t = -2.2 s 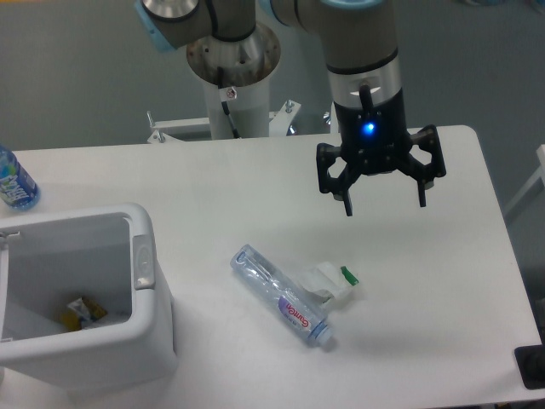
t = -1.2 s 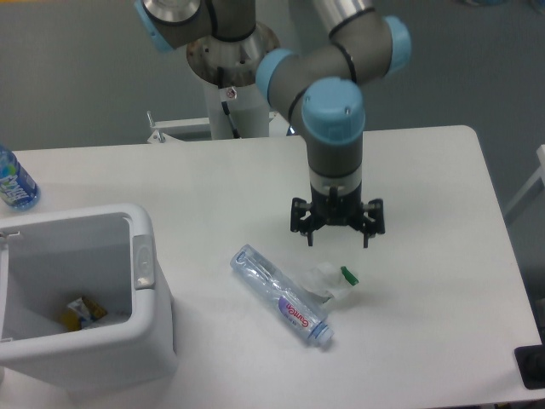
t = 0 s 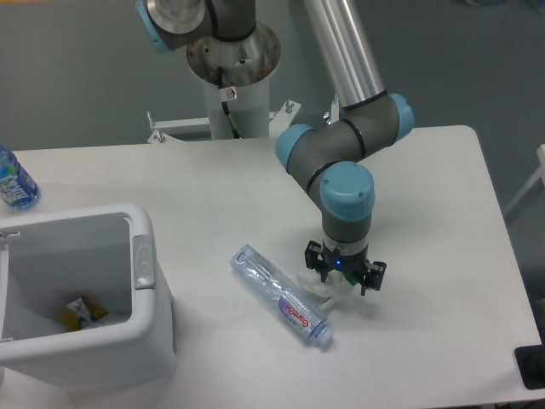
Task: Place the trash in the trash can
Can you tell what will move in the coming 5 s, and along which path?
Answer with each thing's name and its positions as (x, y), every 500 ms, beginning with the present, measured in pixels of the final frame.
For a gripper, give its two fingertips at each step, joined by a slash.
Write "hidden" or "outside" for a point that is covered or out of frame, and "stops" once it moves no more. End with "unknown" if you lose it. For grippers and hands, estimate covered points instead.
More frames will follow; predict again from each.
crumpled white wrapper with green edge: (330, 284) (356, 297) (383, 310) (298, 305) (185, 297) (80, 292) (70, 296) (88, 303) (100, 308) stops
gripper: (363, 292)/(329, 280) (354, 288)/(354, 288) (410, 292)/(410, 292) (346, 278)/(346, 278) (163, 249)/(163, 249) (81, 240)/(34, 235) (166, 240)/(90, 240) (318, 283)/(273, 304) (343, 324)/(304, 350) (349, 330)/(312, 358) (333, 320)/(295, 346)

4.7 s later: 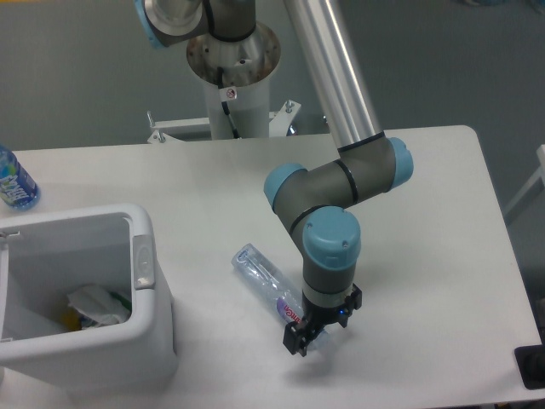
clear plastic water bottle: (281, 296) (281, 296) (282, 295) (283, 294) (288, 297) (299, 302) (283, 283) (170, 261) (43, 284) (110, 296) (127, 312)
gripper: (344, 325)/(307, 352) (329, 316)/(291, 342) (325, 316)/(293, 338) (323, 319)/(295, 337) (323, 319)/(297, 335) (346, 325)/(315, 344) (361, 299)/(315, 317) (224, 254)/(160, 261) (66, 308)/outside (98, 312)/(6, 311) (226, 273)/(142, 281)

